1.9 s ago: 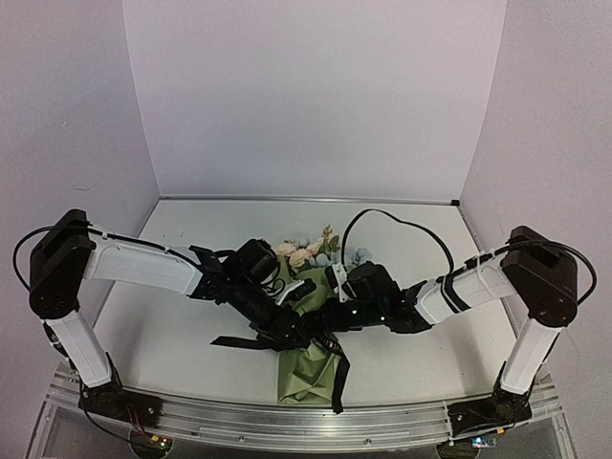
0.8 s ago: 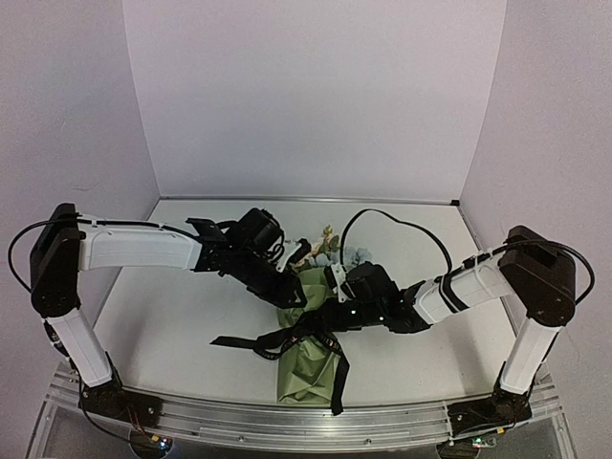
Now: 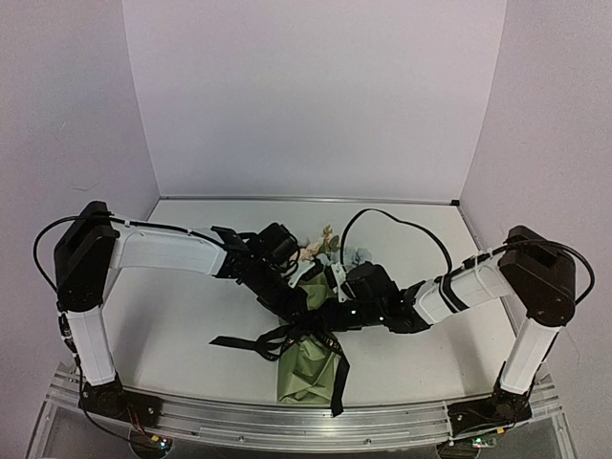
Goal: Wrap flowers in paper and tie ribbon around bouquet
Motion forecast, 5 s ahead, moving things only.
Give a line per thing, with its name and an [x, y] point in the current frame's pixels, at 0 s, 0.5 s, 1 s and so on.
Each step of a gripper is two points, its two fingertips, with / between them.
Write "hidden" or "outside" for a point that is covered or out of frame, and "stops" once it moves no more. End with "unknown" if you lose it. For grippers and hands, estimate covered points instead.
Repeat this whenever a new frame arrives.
flower bouquet in green paper: [313, 317] [313, 317] [313, 316] [314, 302] [315, 296] stops
black printed ribbon: [295, 346] [295, 341] [296, 341] [299, 332] [301, 328] [301, 327] stops
left gripper: [307, 323]/[300, 327] [316, 311]/[310, 316] [318, 311]/[312, 316] [318, 305]/[312, 311] [321, 302]/[315, 308] [326, 300]/[319, 306] [330, 298]/[324, 305] [332, 296]/[324, 303] [326, 291]/[316, 300] [296, 274]/[288, 283] [300, 283]/[295, 292]
right gripper: [301, 319]/[304, 326] [314, 310]/[318, 323] [310, 310]/[315, 322] [313, 300]/[317, 312] [314, 295]/[317, 307] [314, 295]/[317, 306] [314, 295]/[317, 304] [313, 294]/[316, 303] [312, 292]/[314, 302] [310, 290]/[313, 299] [304, 286]/[306, 294]

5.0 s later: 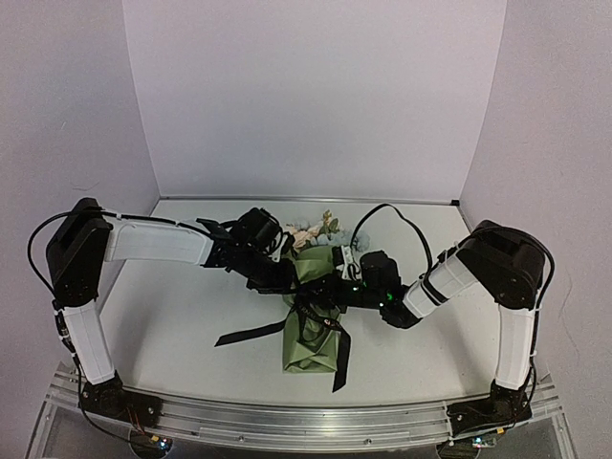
right gripper: [303, 286]/[306, 294] [302, 285]/[305, 293] [303, 285]/[305, 294] [309, 289]/[312, 301] [313, 289]/[318, 302] [317, 289]/[323, 301] [320, 289]/[327, 301] [317, 292]/[324, 305] [316, 294]/[321, 305] [317, 296]/[321, 306] [320, 303]/[323, 310]

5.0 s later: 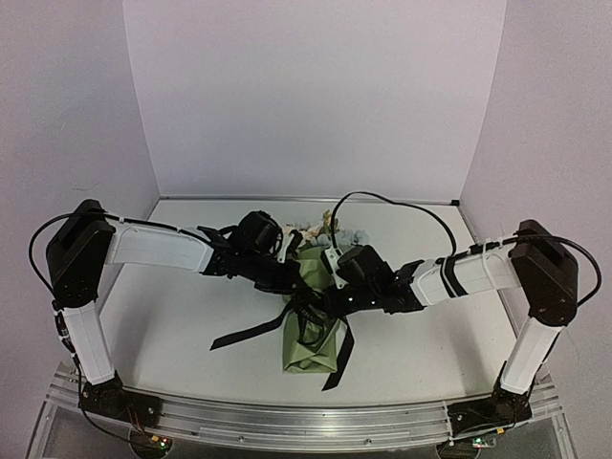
left gripper: [307, 288]/[303, 293] [298, 284]/[295, 289] [291, 279]/[288, 284] [296, 279]/[293, 284] [300, 279]/[297, 284] [300, 281]/[297, 286] [298, 285]/[296, 289] [282, 292]/[279, 297] [267, 296]/[264, 301] [254, 298]/[252, 303] [244, 299]/[241, 304]
right gripper: [319, 303]/[323, 310] [324, 304]/[327, 311] [326, 303]/[329, 310] [330, 307]/[334, 318] [329, 311]/[335, 328] [323, 316]/[329, 333] [324, 320]/[329, 331] [337, 313]/[342, 322] [349, 309]/[353, 316] [351, 312]/[355, 319] [349, 317]/[353, 325]

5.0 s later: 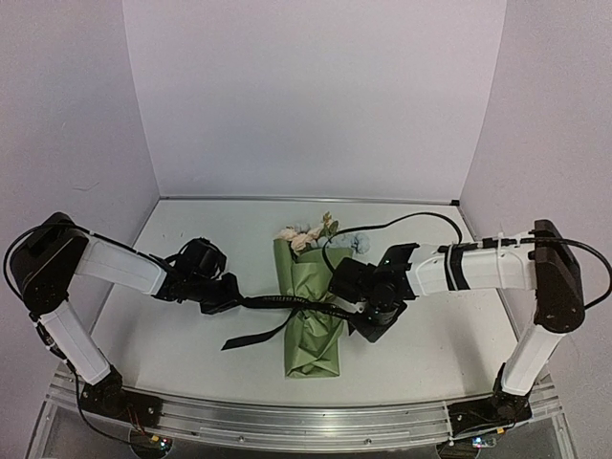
flower bouquet in green paper: [315, 296] [315, 296] [315, 296] [315, 296] [315, 296] [315, 296] [315, 296] [314, 296] [307, 301] [303, 304] [302, 304]
left gripper: [244, 299]/[241, 304] [254, 291]/[244, 301] [258, 297]/[250, 311] [280, 314]/[271, 330] [279, 312]/[271, 324] [277, 310]/[271, 319] [275, 309]/[272, 314] [267, 304]/[264, 307] [249, 295]/[246, 300] [241, 299]/[238, 304] [240, 300]/[238, 305]
right gripper: [349, 317]/[353, 324] [346, 314]/[356, 333] [361, 308]/[371, 329] [361, 312]/[369, 334] [350, 316]/[359, 335] [339, 319]/[349, 336] [328, 323]/[338, 338] [326, 323]/[332, 331] [334, 327]/[339, 334] [346, 332]/[351, 339] [348, 333]/[354, 346]

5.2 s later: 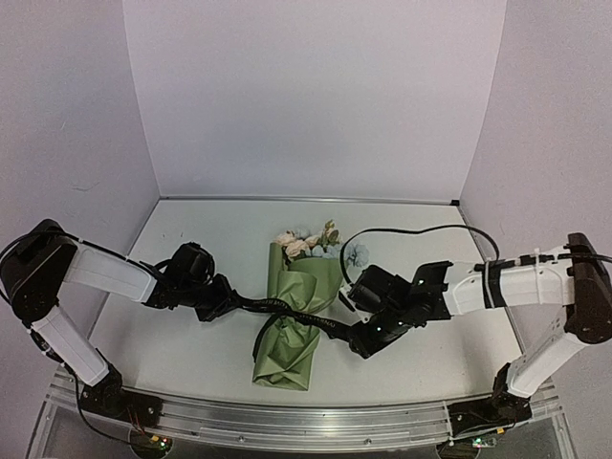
left gripper: [241, 300]/[238, 305] [244, 301]/[240, 307] [245, 301]/[241, 308] [245, 301]/[241, 308] [246, 301]/[242, 308] [244, 300]/[240, 306] [237, 289]/[230, 301] [248, 291]/[240, 299] [237, 296]/[233, 302] [224, 296]/[221, 300] [217, 298]/[215, 303]
right gripper: [348, 333]/[355, 348] [355, 327]/[366, 347] [350, 326]/[358, 342] [347, 327]/[354, 343] [344, 329]/[349, 345] [342, 333]/[348, 348] [346, 330]/[351, 340] [348, 329]/[352, 339] [353, 326]/[357, 334] [366, 327]/[368, 333] [370, 325]/[372, 331]

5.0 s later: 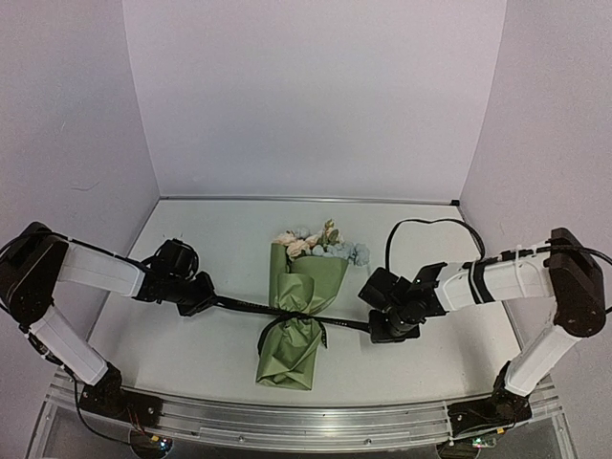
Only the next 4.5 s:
left gripper: [217, 298]/[214, 303] [223, 292]/[220, 296] [243, 275]/[238, 281] [254, 298]/[249, 308] [257, 303]/[252, 314] [266, 322]/[260, 331] [266, 324]/[261, 331] [264, 321]/[260, 327] [262, 317]/[259, 322] [255, 318]/[252, 323]
right gripper: [369, 326]/[372, 332] [377, 317]/[379, 322] [383, 315]/[389, 334] [332, 331]/[340, 351] [316, 337]/[325, 358] [315, 334]/[323, 349] [322, 332]/[328, 344] [331, 329]/[336, 340] [339, 327]/[343, 336] [348, 327]/[351, 336]

